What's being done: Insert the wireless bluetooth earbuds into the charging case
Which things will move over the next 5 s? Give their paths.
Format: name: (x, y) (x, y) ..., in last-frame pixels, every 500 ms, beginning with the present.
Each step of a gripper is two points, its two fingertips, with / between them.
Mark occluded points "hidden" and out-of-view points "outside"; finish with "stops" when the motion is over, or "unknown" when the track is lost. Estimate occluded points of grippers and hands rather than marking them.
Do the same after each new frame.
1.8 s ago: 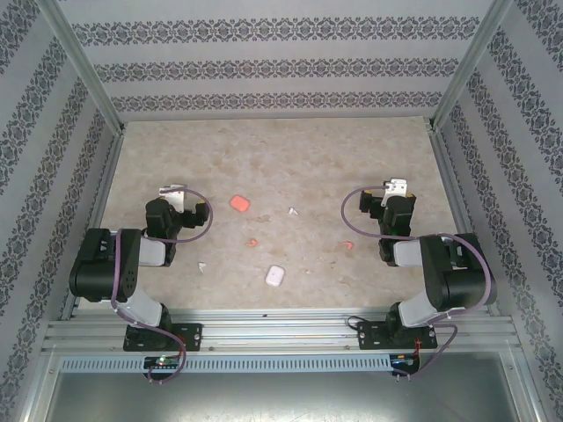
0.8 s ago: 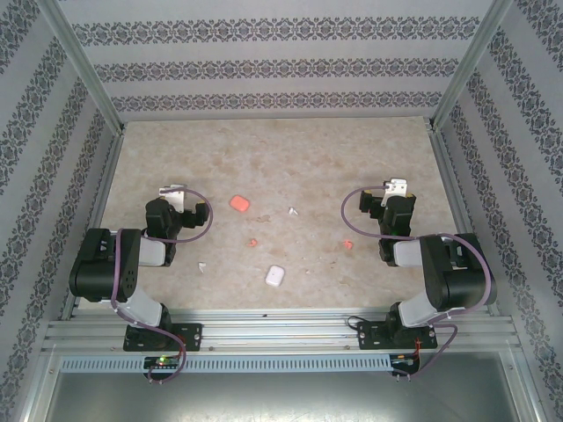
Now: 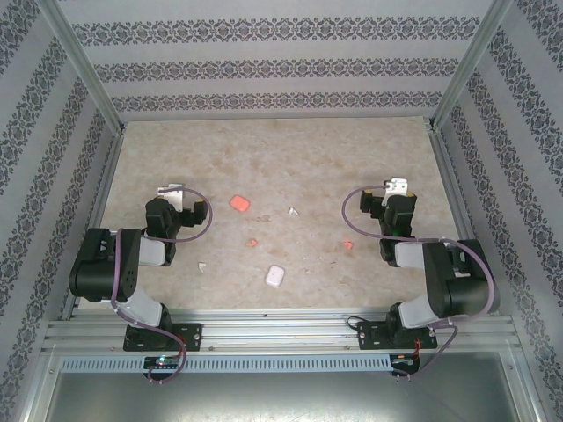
white charging case: (274, 276) (274, 276) (274, 276) hidden hidden hidden hidden (293, 251) (296, 244) (297, 241) (294, 233)
robot's left gripper: (171, 197)/(200, 199) (156, 183)/(188, 183) (201, 213)/(227, 217) (261, 268)/(283, 281) (265, 275)/(283, 285) (269, 274)/(279, 283) (282, 250)/(289, 261) (284, 245)/(290, 256) (289, 234)/(296, 246) stops
robot's right gripper: (371, 190)/(401, 193) (323, 181)/(354, 175) (294, 234)/(322, 228) (318, 224)/(347, 228) (323, 224)/(351, 230) (319, 225)/(341, 232) (306, 230)/(319, 237) (300, 236)/(309, 241) (300, 234)/(307, 240) (297, 237)/(303, 243) (295, 237)/(297, 238)

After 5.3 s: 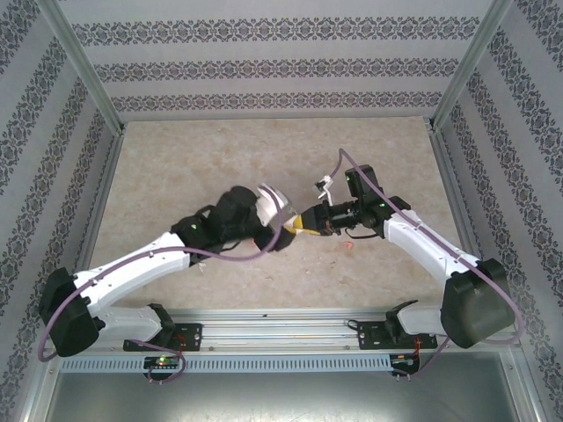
white charging case: (290, 224) (288, 199) (286, 174) (285, 171) (283, 172) (280, 180) (280, 188) stops
robot's left gripper: (277, 211)/(293, 231) (272, 186)/(285, 189) (276, 178)/(283, 175) (280, 173)/(283, 171) (278, 172)/(280, 171) (273, 181)/(275, 183) (275, 186)/(276, 189) (269, 179)/(272, 186) (272, 181)/(273, 187) (274, 183)/(275, 188) (274, 186)/(275, 188)
robot's right gripper: (295, 226)/(297, 228) (296, 182)/(297, 183) (288, 175)/(289, 176) (287, 172)/(288, 173) (294, 171)/(298, 174) (294, 180)/(298, 176) (284, 191)/(287, 188) (282, 190)/(283, 189) stops

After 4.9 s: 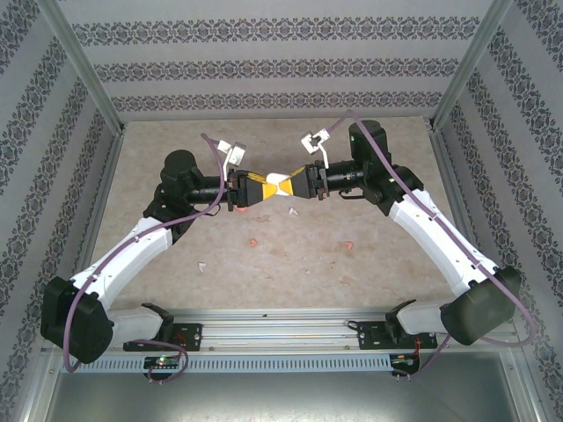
white charging case: (278, 184) (274, 190) (268, 196) (250, 195) (214, 196) (179, 201) (175, 205) (175, 206) (186, 207) (206, 206) (231, 199)
white earbud: (201, 266) (201, 266) (201, 266) (201, 266) (201, 266) (201, 266) (201, 266) (201, 266) (220, 261) (242, 237) (261, 211)
robot's left gripper: (275, 186)/(276, 188) (271, 191)/(271, 195) (264, 200)/(265, 204) (246, 200)/(249, 203) (210, 202)/(214, 205) (176, 208)/(182, 210) (173, 213)/(179, 215) (173, 214)/(179, 216) (175, 214)/(181, 217) (204, 214)/(208, 217) (228, 206)/(232, 210)
robot's right gripper: (280, 187)/(281, 186) (277, 194)/(279, 191) (276, 190)/(280, 187) (281, 182)/(290, 183) (247, 227)/(261, 229) (195, 253)/(209, 252) (198, 262)/(211, 259) (201, 265)/(210, 263) (210, 265)/(217, 263) (240, 235)/(247, 235) (269, 193)/(276, 193)

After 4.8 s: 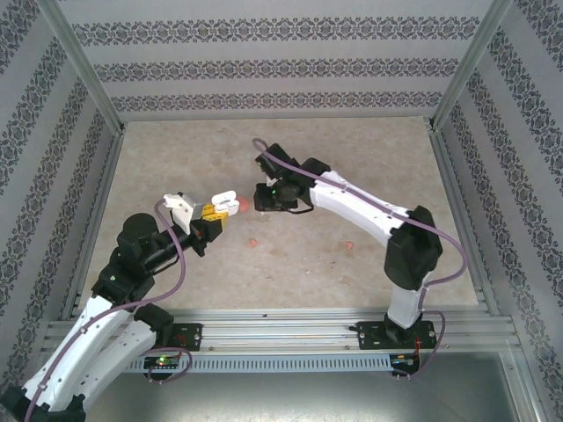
white charging case: (225, 203) (242, 191) (247, 186) (248, 184) (247, 183) (246, 183) (247, 185) (248, 186) (247, 184) (246, 183) (249, 193)
white earbud: (261, 211) hidden hidden hidden hidden hidden hidden hidden hidden (241, 186) (245, 195)
robot's left gripper: (222, 210)/(225, 213) (237, 196)/(241, 200) (245, 189)/(248, 192) (245, 189)/(249, 192) (244, 187)/(247, 191) (242, 188)/(246, 191) (242, 190)/(246, 193) (243, 191)/(246, 194) (243, 190)/(246, 193) (243, 189)/(246, 192) (245, 198)/(248, 202)
robot's right gripper: (260, 206)/(267, 206) (276, 179)/(284, 178) (265, 171)/(272, 168) (247, 178)/(253, 175) (241, 181)/(247, 178) (239, 181)/(245, 178) (239, 186)/(245, 182) (242, 188)/(249, 184) (240, 190)/(251, 183) (244, 182)/(256, 177) (284, 166)/(297, 167)

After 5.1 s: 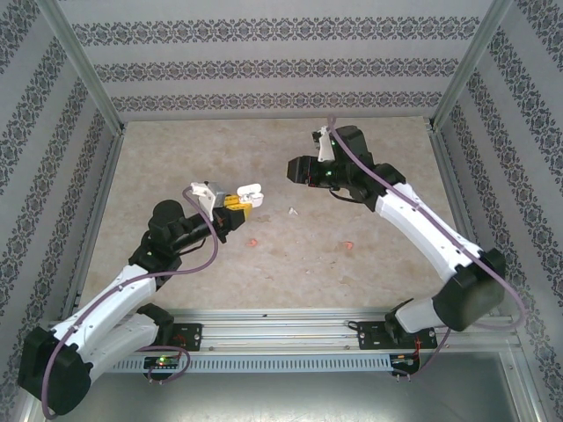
white charging case: (250, 196) (251, 202) (252, 207) (251, 209) (250, 209) (250, 209) (251, 210) (251, 210) (251, 210) (252, 207) (264, 207)
white earbud: (245, 198) (246, 203) (247, 208) (246, 210) (245, 210) (245, 210) (246, 212) (246, 212) (246, 212) (248, 208) (259, 207)
robot's left gripper: (246, 201)/(249, 204) (248, 207)/(251, 211) (247, 212)/(250, 215) (247, 213)/(250, 216) (245, 213)/(248, 216) (246, 214)/(249, 217) (247, 215)/(250, 217) (247, 215)/(250, 218) (246, 215)/(250, 218) (248, 212)/(251, 215) (260, 212)/(263, 215)
robot's right gripper: (288, 170)/(300, 172) (285, 202)/(297, 203) (286, 205)/(298, 206) (284, 213)/(296, 214) (281, 213)/(294, 215) (286, 208)/(297, 209) (286, 212)/(296, 213) (287, 212)/(293, 212) (287, 213)/(292, 213) (289, 197)/(294, 196) (289, 192)/(294, 190)

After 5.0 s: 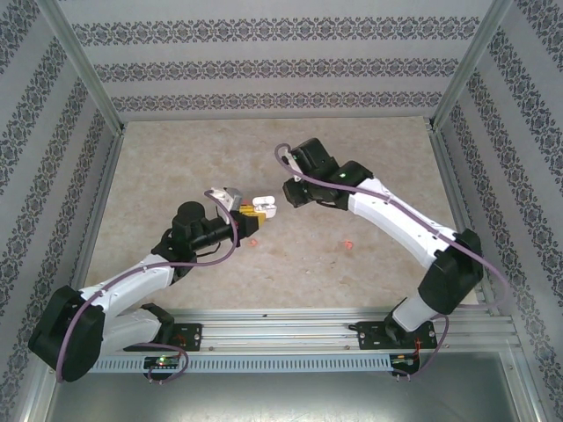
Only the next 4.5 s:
white charging case: (264, 207) (267, 200) (270, 200) (273, 200) stops
white earbud: (259, 207) (262, 200) (265, 200) (267, 200) stops
robot's left gripper: (260, 212)/(263, 214) (262, 204)/(265, 207) (266, 207)/(268, 210) (268, 204)/(270, 208) (270, 206)/(271, 210) stops
robot's right gripper: (290, 191)/(294, 190) (288, 179)/(292, 176) (277, 184)/(282, 179) (279, 190)/(283, 185) (286, 193)/(289, 189) (285, 195)/(289, 190) (284, 200)/(287, 196) (284, 203)/(287, 197) stops

